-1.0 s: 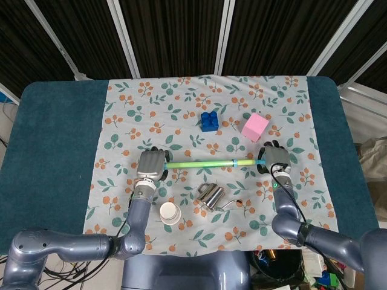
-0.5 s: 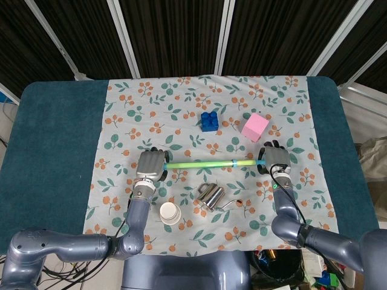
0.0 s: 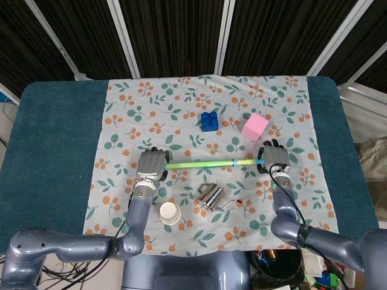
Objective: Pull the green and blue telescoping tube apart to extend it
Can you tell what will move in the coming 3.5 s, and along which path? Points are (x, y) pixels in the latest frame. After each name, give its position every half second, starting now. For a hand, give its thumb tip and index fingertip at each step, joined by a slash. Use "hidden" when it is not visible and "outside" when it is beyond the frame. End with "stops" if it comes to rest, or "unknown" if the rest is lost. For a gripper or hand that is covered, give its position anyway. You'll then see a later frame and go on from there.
green and blue telescoping tube: (211, 164) (209, 163) (203, 161) (197, 161) (196, 162) (198, 164) stops
left robot hand: (166, 170)/(167, 160) (162, 169)/(163, 159) (137, 167)/(138, 156) (119, 166)/(120, 155) (114, 168)/(114, 151) (114, 173)/(114, 143) (109, 176)/(107, 138) (74, 207)/(69, 163)
right robot hand: (258, 166)/(260, 155) (259, 165)/(261, 154) (268, 165)/(270, 155) (276, 166)/(277, 155) (280, 167)/(283, 150) (279, 170)/(286, 138) (287, 171)/(292, 134) (313, 201)/(320, 159)

